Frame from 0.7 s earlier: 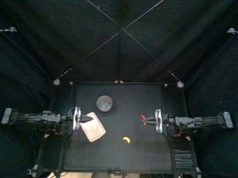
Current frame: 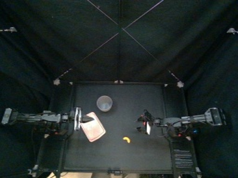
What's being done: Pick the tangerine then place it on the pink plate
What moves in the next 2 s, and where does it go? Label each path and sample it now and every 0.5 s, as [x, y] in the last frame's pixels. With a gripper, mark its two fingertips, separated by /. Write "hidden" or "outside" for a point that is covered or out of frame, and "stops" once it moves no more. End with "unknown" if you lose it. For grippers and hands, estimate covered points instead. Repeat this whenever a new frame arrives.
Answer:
right gripper: [138, 120]/[137, 129] [131, 131]/[129, 141] [129, 134]/[126, 143] [128, 135]/[126, 144] [128, 137]/[127, 142]

